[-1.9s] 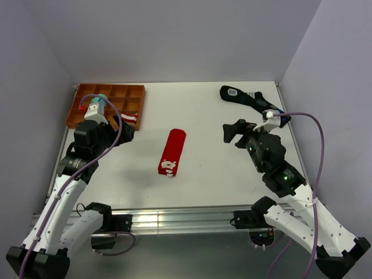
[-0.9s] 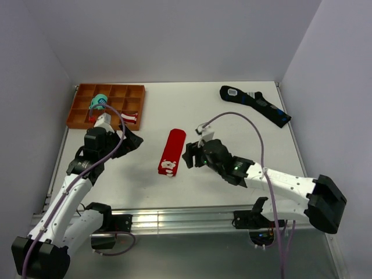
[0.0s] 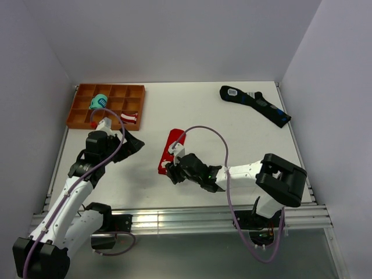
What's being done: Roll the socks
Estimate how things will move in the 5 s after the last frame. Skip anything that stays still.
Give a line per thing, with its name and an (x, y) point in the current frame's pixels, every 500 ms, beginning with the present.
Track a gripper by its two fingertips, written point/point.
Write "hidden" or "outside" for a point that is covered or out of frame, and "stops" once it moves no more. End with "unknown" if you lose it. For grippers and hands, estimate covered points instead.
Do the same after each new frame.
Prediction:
robot's left gripper: (129, 151)/(143, 143) (130, 151)/(144, 143) (130, 151)/(144, 143) (131, 151)/(145, 142) (134, 154)/(148, 146) (137, 160)/(151, 153) (141, 163)/(153, 158) (147, 166)/(151, 164) (150, 164)/(155, 162) (152, 155)/(158, 155) (156, 171)/(165, 171)
robot's right gripper: (166, 173)/(173, 167) (164, 174)/(171, 168) (164, 174)/(170, 169) (165, 178)/(171, 173) (166, 177)/(171, 173) (168, 176)/(172, 173) (168, 178)/(169, 177) (168, 176)/(169, 176) (168, 178)/(168, 178) (171, 178)/(172, 178) (177, 171)/(177, 171)

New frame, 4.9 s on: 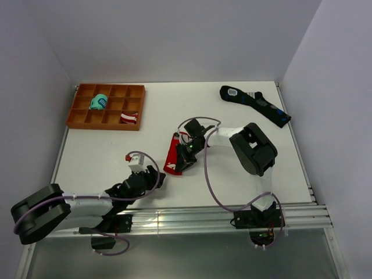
red sock with white pattern: (177, 154) (179, 154) (181, 154) (181, 154) (183, 155) (186, 156) (187, 157) (189, 158) (191, 160) stops
robot's left gripper: (156, 174)/(165, 173) (157, 171)/(165, 170) (161, 172)/(170, 172) (165, 169)/(174, 170) (168, 168)/(175, 168) (171, 166)/(176, 166) (175, 166)/(176, 166) (175, 169)/(175, 169) (177, 172)/(178, 171) stops
robot's right gripper: (176, 172)/(176, 172) (179, 172)/(179, 172) (179, 172)/(179, 172) (179, 172)/(179, 172) (179, 173)/(179, 173) (179, 174)/(180, 174) (181, 173)/(182, 174) (185, 166)/(189, 166) (182, 174)/(185, 172) (182, 173)/(185, 171) (182, 176)/(186, 174)

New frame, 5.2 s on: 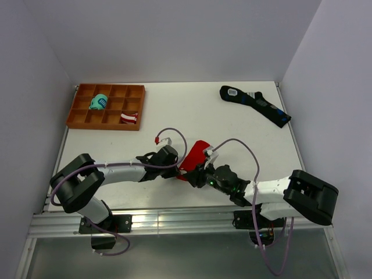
red sock with white pattern: (194, 160) (194, 161) (195, 161) (195, 161) (195, 162) (195, 162) (195, 163) (189, 164) (170, 163) stops
robot's left gripper: (178, 173)/(179, 172) (179, 173)/(180, 173) (179, 173)/(180, 173) (179, 173)/(180, 173) (179, 173)/(180, 173) (179, 174)/(180, 173) (179, 174)/(180, 174) (175, 176)/(176, 175) (156, 177)/(156, 177) stops
robot's right gripper: (183, 174)/(186, 172) (183, 183)/(187, 180) (179, 179)/(183, 176) (181, 180)/(185, 178) (182, 178)/(186, 175) (182, 178)/(186, 175) (181, 178)/(185, 176) (182, 178)/(188, 175) (181, 173)/(186, 171) (169, 175)/(173, 172) (166, 179)/(171, 177)

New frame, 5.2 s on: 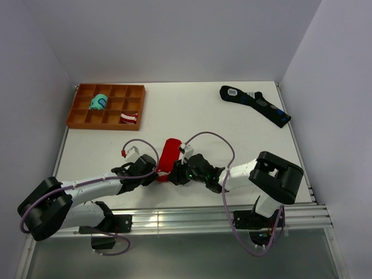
red sock with white pattern: (169, 160) (169, 160) (169, 160) (169, 160) (170, 159) (174, 157) stops
robot's left gripper: (156, 175)/(157, 174) (156, 175)/(157, 174) (156, 175)/(157, 174) (157, 174)/(158, 173) (150, 177)/(154, 173) (152, 173)/(157, 171) (159, 173)/(165, 172) (163, 172)/(168, 172) (163, 174)/(168, 174) (164, 173)/(169, 173) (164, 171)/(170, 171)
robot's right gripper: (166, 177)/(171, 175) (165, 175)/(170, 173) (164, 176)/(169, 174) (169, 176)/(169, 176) (174, 176)/(174, 176) (179, 174)/(179, 174) stops

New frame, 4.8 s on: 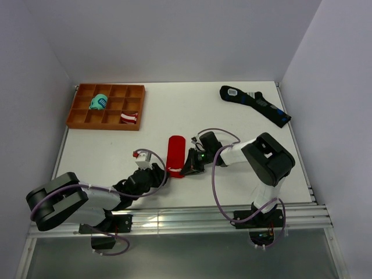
robot's left gripper: (164, 172)/(170, 172) (164, 171)/(170, 171) (163, 171)/(169, 171) (164, 171)/(170, 171) (165, 171)/(171, 171) (168, 169)/(173, 169) (170, 168)/(172, 168) (173, 168)/(174, 167) stops
robot's right gripper: (182, 174)/(182, 174) (182, 174)/(182, 174) (182, 174)/(182, 174) (182, 174)/(182, 174) (182, 174)/(182, 174) (182, 175)/(182, 175) (182, 175)/(182, 175) (185, 172)/(187, 173) (191, 170)/(196, 170) (177, 172)/(183, 169) (175, 172)/(181, 169)

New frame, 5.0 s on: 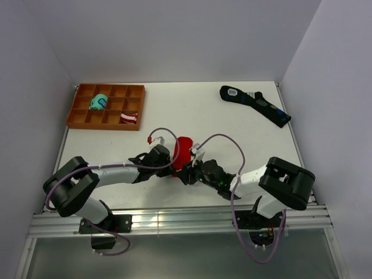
robot's left gripper: (173, 171)/(174, 170) (172, 170)/(174, 170) (171, 171)/(173, 170) (171, 171)/(173, 171) (171, 171)/(173, 171) (172, 171)/(174, 171) (172, 171)/(174, 171) (171, 172)/(173, 171) (164, 167)/(170, 165) (172, 152)/(179, 152) (177, 145)/(184, 145)
robot's right gripper: (175, 173)/(181, 169) (177, 176)/(182, 171) (176, 177)/(180, 171) (176, 177)/(180, 172) (176, 176)/(181, 171) (178, 175)/(183, 171) (180, 174)/(183, 172) (182, 176)/(183, 176) stops

